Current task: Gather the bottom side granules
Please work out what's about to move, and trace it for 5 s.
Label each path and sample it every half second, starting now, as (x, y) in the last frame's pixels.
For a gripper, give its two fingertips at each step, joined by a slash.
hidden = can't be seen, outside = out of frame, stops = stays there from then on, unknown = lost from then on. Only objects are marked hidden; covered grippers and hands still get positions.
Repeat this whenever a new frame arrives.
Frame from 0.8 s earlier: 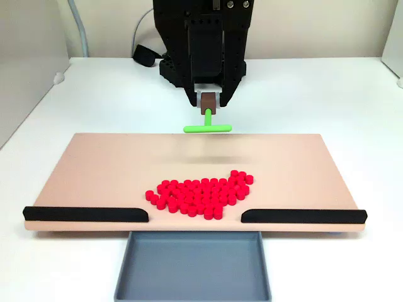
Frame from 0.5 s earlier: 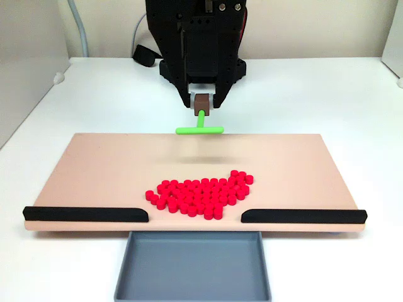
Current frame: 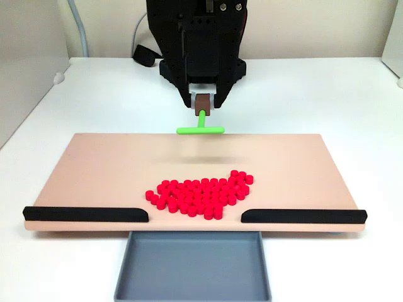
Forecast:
green T-shaped pusher with brown handle: (201, 116) (201, 116) (202, 116) (203, 116) (212, 116) (222, 115) (228, 125) (234, 136) (239, 147) (240, 149) (241, 153)
gripper: (198, 106)/(209, 106) (198, 106)/(209, 106) (198, 106)/(209, 106) (200, 105)/(210, 106) (200, 105)/(210, 106) (217, 104)/(228, 104) (230, 108)/(240, 109) (234, 122)/(245, 122) (234, 134)/(244, 134) (231, 139)/(241, 139) (228, 144)/(239, 144)

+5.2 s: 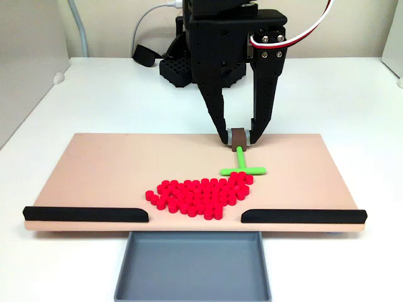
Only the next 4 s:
green T-shaped pusher with brown handle: (241, 154) (241, 160) (230, 154) (212, 140) (193, 126) (193, 126) (193, 126) (192, 126) (188, 126)
gripper: (228, 147)/(238, 147) (228, 154)/(238, 155) (227, 142)/(237, 143) (219, 111)/(228, 111) (190, 116)/(202, 116) (191, 116)/(202, 116) (189, 116)/(201, 116) (189, 116)/(201, 116) (184, 116)/(196, 116)

